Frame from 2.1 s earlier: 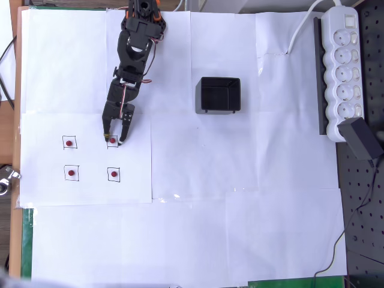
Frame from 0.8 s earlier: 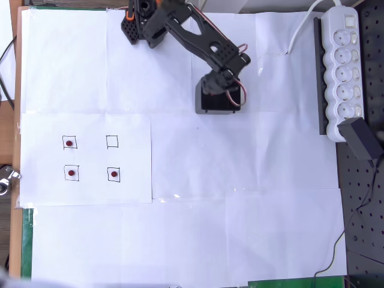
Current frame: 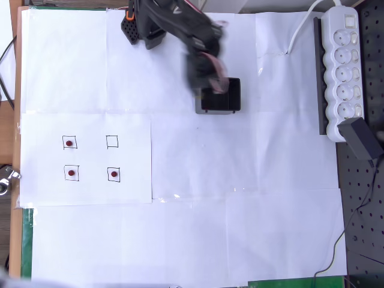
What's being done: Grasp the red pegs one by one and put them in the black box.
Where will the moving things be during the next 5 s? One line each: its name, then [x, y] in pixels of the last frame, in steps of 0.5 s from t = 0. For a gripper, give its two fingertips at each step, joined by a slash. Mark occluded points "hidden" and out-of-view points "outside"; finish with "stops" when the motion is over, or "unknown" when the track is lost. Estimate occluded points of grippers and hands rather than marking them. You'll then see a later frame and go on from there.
red peg: [114, 174] [114, 174] [114, 174] [114, 174] [114, 174] [114, 174] [115, 172] [197, 109] [214, 97] [208, 98] [208, 98]
black gripper: [197, 97]/[217, 94] [125, 128]/[143, 129] [114, 159]/[132, 162] [111, 167]/[128, 171] [108, 173]/[125, 176] [108, 176]/[124, 179] [111, 173]/[119, 174] [193, 109]/[201, 108] [211, 98]/[220, 96] [202, 102]/[218, 96] [134, 106]/[157, 106]

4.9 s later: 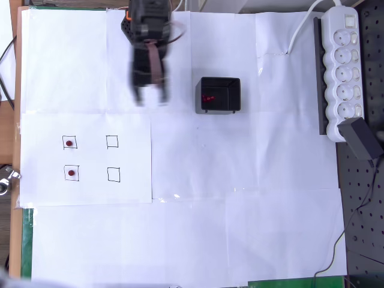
red peg: [69, 143] [69, 143] [69, 143] [69, 143] [69, 143] [68, 142] [87, 134] [183, 101] hidden [207, 97] [207, 97]
black gripper: [139, 105]/[163, 104] [102, 111]/[118, 117] [77, 124]/[90, 133] [68, 135]/[80, 144] [64, 140]/[76, 149] [63, 141]/[71, 146] [82, 134]/[89, 138] [179, 101]/[187, 101] [211, 102]/[225, 96] [190, 111]/[209, 106] [98, 129]/[113, 135]

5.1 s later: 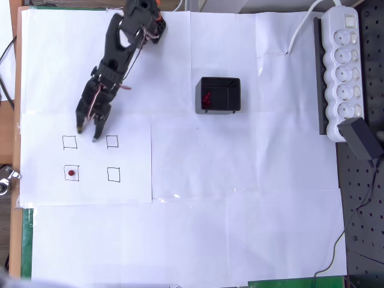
red peg: [71, 173] [71, 173] [71, 173] [71, 173] [72, 173] [73, 173] [110, 154] [204, 106] [218, 97] [212, 97] [208, 98]
black gripper: [80, 133]/[94, 141] [67, 157]/[81, 165] [64, 166]/[76, 173] [64, 170]/[76, 177] [65, 172]/[77, 178] [68, 173]/[76, 177] [105, 154]/[113, 156] [199, 106]/[208, 105] [195, 94]/[203, 93] [166, 92]/[172, 91] [142, 87]/[147, 87]

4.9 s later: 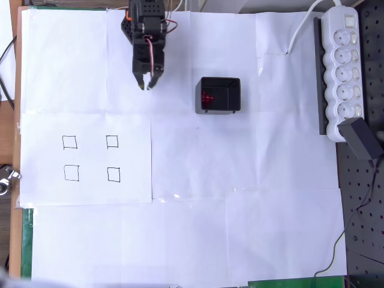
black gripper: [143, 89]/[148, 89] [139, 79]/[145, 79] stops

